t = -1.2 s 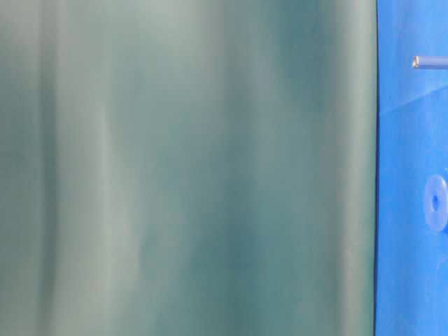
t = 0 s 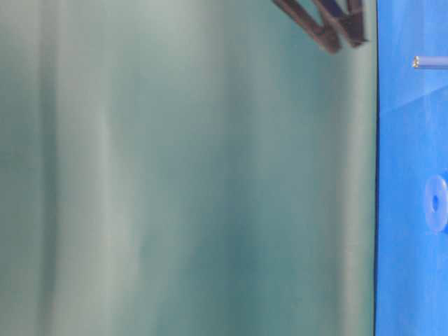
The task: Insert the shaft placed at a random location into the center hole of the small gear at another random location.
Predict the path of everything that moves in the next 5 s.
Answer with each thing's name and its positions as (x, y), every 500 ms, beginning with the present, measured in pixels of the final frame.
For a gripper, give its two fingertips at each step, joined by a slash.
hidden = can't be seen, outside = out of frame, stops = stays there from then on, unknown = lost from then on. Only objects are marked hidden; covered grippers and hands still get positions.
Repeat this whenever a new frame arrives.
light blue shaft: (440, 63) (440, 63) (439, 63) (411, 66) (384, 70) (377, 109) (371, 164) (368, 202) (389, 207) (373, 206) (363, 207)
black robot gripper: (359, 44)/(335, 50) (395, 60)/(374, 62) (424, 72)/(408, 71) (391, 75)/(382, 72) (360, 79)/(357, 75) (353, 118)/(351, 115) (348, 173)/(346, 169) (345, 211)/(343, 207) (365, 219)/(363, 215) (349, 218)/(348, 214) (338, 217)/(337, 213)

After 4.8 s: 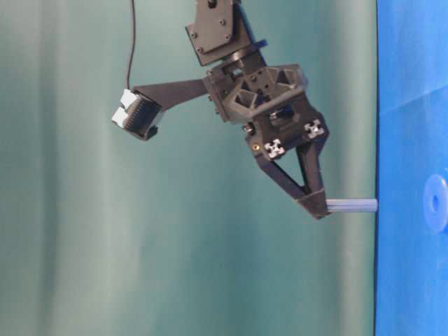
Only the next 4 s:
light blue shaft: (346, 206) (384, 207) (413, 206) (437, 206) (441, 206) stops
black robot gripper: (322, 216)/(321, 211) (359, 219)/(358, 215) (392, 220)/(390, 216) (424, 218)/(422, 214) (430, 218)/(428, 214) (432, 218)/(425, 214) (367, 220)/(358, 213) (300, 206)/(294, 201) (301, 206)/(295, 201)

